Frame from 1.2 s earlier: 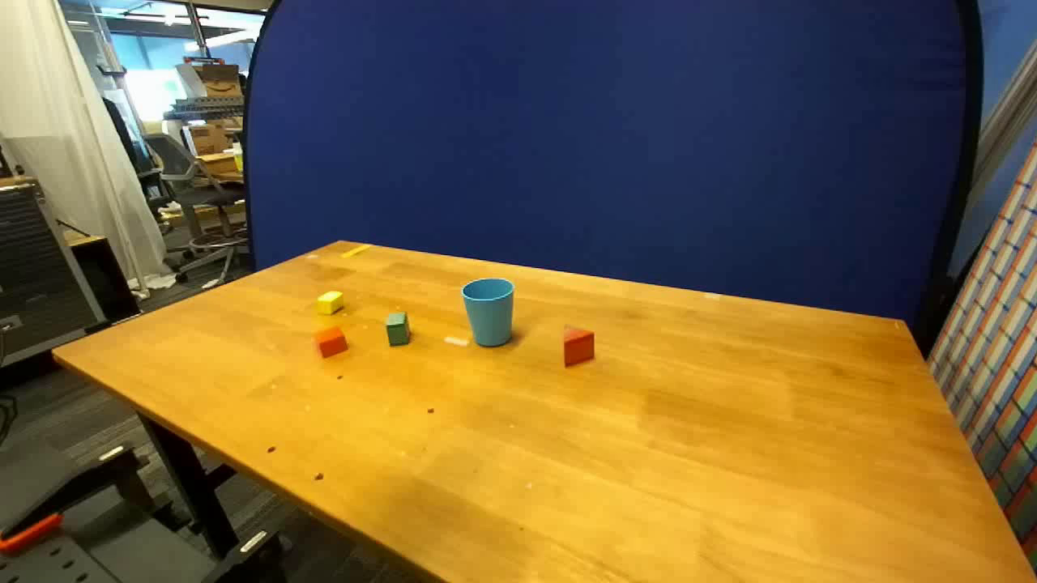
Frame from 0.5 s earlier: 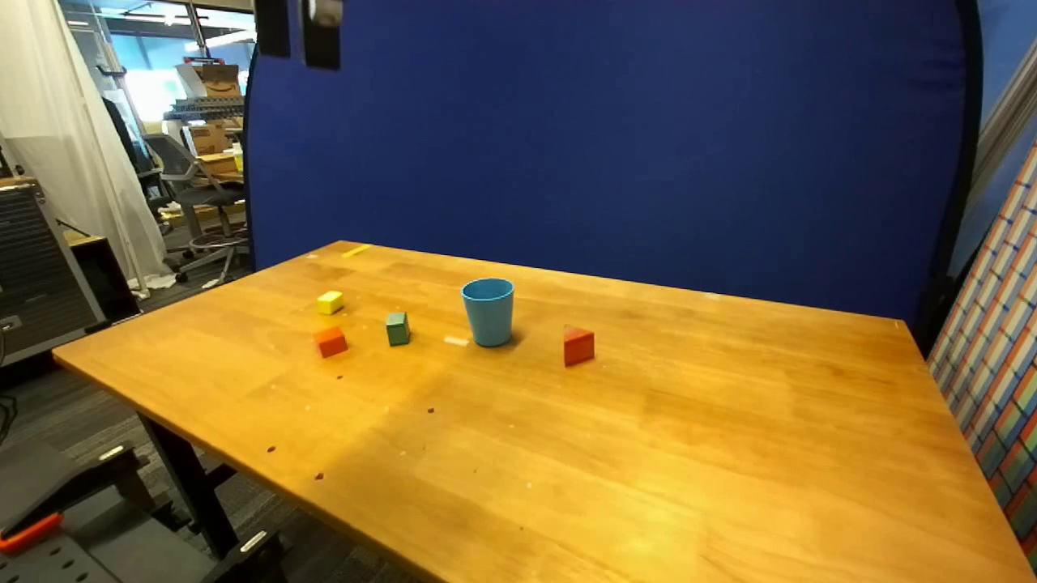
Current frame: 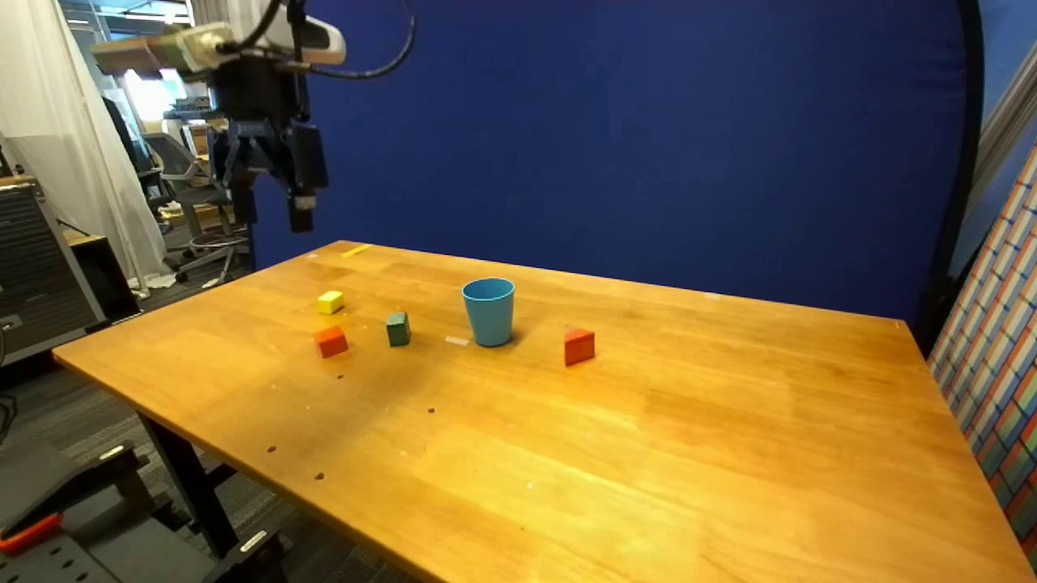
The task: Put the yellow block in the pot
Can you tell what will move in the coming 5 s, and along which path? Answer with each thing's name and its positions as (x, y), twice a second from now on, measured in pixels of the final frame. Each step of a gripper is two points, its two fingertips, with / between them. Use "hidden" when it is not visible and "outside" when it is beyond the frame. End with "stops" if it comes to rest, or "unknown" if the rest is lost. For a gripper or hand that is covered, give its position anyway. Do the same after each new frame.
yellow block: (330, 303) (330, 303) (330, 303) (330, 303) (330, 303) (351, 287) (395, 254) (446, 218) (479, 212) (483, 225) hidden
gripper: (302, 233)/(249, 226) (277, 308)/(223, 303) (310, 309)/(259, 305) (331, 313)/(282, 310) (349, 313)/(303, 311) (344, 305)/(320, 306) (387, 280)/(371, 282) (471, 211)/(456, 214) (502, 219)/(487, 221) (512, 238)/(487, 239) (521, 238)/(482, 237)

